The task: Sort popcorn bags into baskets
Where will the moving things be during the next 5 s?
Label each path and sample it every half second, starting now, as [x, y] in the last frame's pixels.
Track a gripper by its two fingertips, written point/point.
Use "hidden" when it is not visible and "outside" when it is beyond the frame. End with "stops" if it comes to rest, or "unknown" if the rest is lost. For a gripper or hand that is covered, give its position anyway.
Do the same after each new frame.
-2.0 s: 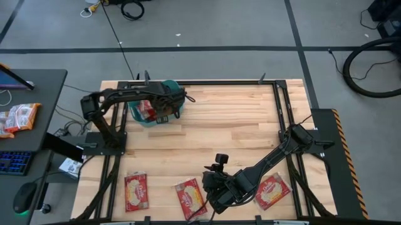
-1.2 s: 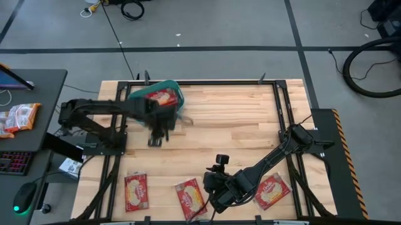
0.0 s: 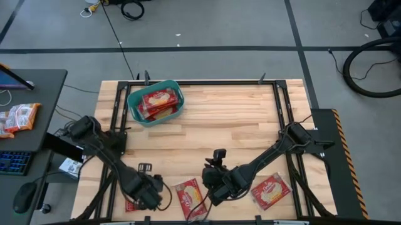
red popcorn bag: [136, 192] [142, 187] [157, 174] [161, 171] [165, 168] [165, 168] [164, 168] [163, 168] [160, 161] [160, 134] [159, 110]
robot's left gripper: [146, 185]/[145, 190] [138, 191]/[138, 197] [160, 174]/[158, 178] [164, 165]/[163, 170] [159, 184]/[159, 190] [161, 181]/[159, 190] [160, 181]/[159, 185] [157, 179]/[157, 180] [158, 156]/[158, 156] [160, 129]/[160, 129] [160, 100]/[160, 100]
robot's right gripper: [206, 164]/[206, 159] [197, 167]/[197, 162] [195, 170]/[195, 165] [197, 173]/[196, 168] [197, 173]/[197, 168] [197, 173]/[197, 168] [196, 174]/[196, 168] [197, 175]/[196, 169] [195, 175]/[195, 169] stops

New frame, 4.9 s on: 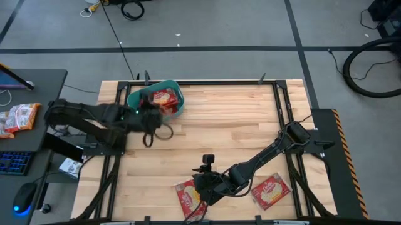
red popcorn bag: [160, 112] [157, 100] stops
robot's left gripper: [159, 105]/[159, 105] [162, 83]/[162, 83] [161, 79]/[161, 79] [154, 89]/[154, 89] [144, 95]/[144, 95] [139, 88]/[139, 94] [157, 118]/[156, 124] [172, 147]/[170, 153] [178, 170]/[175, 176] [180, 185]/[177, 191] [183, 185]/[180, 190]
robot's right gripper: [193, 175]/[193, 170] [193, 177]/[193, 171] [193, 177]/[193, 171] [193, 177]/[193, 171] [193, 179]/[194, 174] [194, 180]/[194, 174] [193, 175]/[194, 169] [206, 168]/[206, 163] [208, 196]/[207, 190] [207, 198]/[206, 192] [206, 197]/[203, 192]

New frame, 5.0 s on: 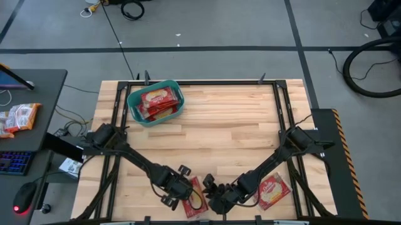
red popcorn bag: [193, 198] [196, 194] [196, 194] [196, 193] [199, 183] [205, 168] [200, 166] [194, 166] [188, 160] [178, 138] [171, 121]
robot's left gripper: [183, 185]/[180, 190] [185, 182]/[182, 187] [185, 182]/[183, 187] [191, 177]/[188, 183] [190, 175]/[188, 181] [189, 168]/[188, 175] [192, 163]/[191, 173] [191, 167]/[191, 170] [183, 157]/[183, 158] [170, 137]/[170, 138] [161, 118]/[161, 119]
robot's right gripper: [206, 197]/[203, 192] [208, 192]/[203, 187] [207, 191]/[202, 186] [201, 196]/[197, 192] [203, 184]/[202, 183] [211, 166]/[211, 165] [202, 167]/[202, 166] [199, 170]/[200, 168] [203, 167]/[203, 162] [205, 170]/[206, 165] [206, 175]/[207, 169]

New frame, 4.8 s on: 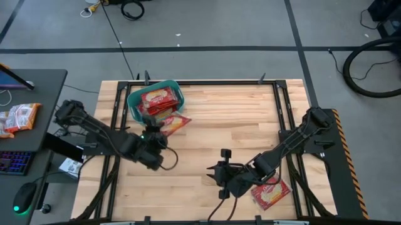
red popcorn bag: [172, 126] [168, 114] [163, 105] [160, 100] [161, 99] [161, 99] [161, 98] stops
robot's left gripper: [164, 124]/[164, 125] [160, 112]/[161, 113] [157, 99]/[158, 100] [152, 95]/[155, 100] [146, 90]/[151, 94] [154, 94]/[157, 99] [166, 116]/[168, 122] [158, 106]/[161, 111] [163, 110]/[165, 116] [177, 132]/[178, 139] [180, 134]/[180, 141]
robot's right gripper: [207, 174]/[207, 169] [205, 174]/[206, 169] [205, 175]/[206, 169] [205, 175]/[206, 169] [205, 176]/[206, 171] [205, 176]/[206, 171] [205, 176]/[205, 171] [205, 176]/[205, 171] [212, 182]/[212, 177] [242, 197]/[241, 192] [263, 196]/[263, 191]

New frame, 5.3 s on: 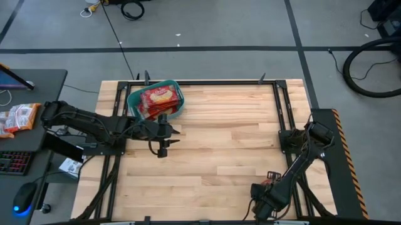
red popcorn bag: [271, 191] [255, 184] [237, 174] [225, 165] [213, 156] [212, 156] [209, 154] [204, 152] [201, 151] [199, 150] [197, 150]
robot's left gripper: [180, 134]/[180, 140] [180, 134]/[180, 141] [181, 137]/[181, 143] [187, 148]/[186, 154] [191, 150]/[191, 156] [190, 151]/[190, 158] [190, 153]/[189, 160] [189, 153]/[189, 160] [189, 155]/[188, 162] [189, 155]/[187, 167] [189, 152]/[188, 164]
robot's right gripper: [272, 198]/[272, 194] [269, 194]/[270, 193] [221, 165]/[221, 165] [223, 167]/[222, 166] [225, 167]/[223, 160] [221, 163]/[218, 157] [219, 158]/[216, 154] [213, 156]/[212, 153] [211, 157]/[210, 156] [205, 154]/[205, 154] [202, 155]/[202, 155]

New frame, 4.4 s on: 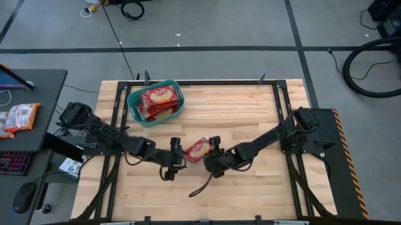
red popcorn bag: [199, 150] [197, 150] [195, 150] [194, 150] [177, 120] [168, 105] [160, 99] [159, 97] [157, 96] stops
robot's left gripper: [189, 156]/[187, 167] [189, 154]/[188, 166] [188, 156]/[188, 159] [185, 152]/[185, 153] [169, 123]/[170, 124] [161, 108]/[162, 108] [153, 98]/[154, 99] [150, 97]/[153, 100] [142, 94]/[148, 97] [163, 116]/[166, 122] [165, 129]/[165, 134]
robot's right gripper: [205, 154]/[205, 154] [203, 155]/[203, 155] [198, 158]/[198, 158] [205, 157]/[205, 154] [213, 153]/[214, 150] [216, 157]/[217, 154] [216, 157]/[216, 154] [214, 158]/[214, 155] [213, 159]/[214, 156] [215, 160]/[215, 157] [221, 153]/[221, 151]

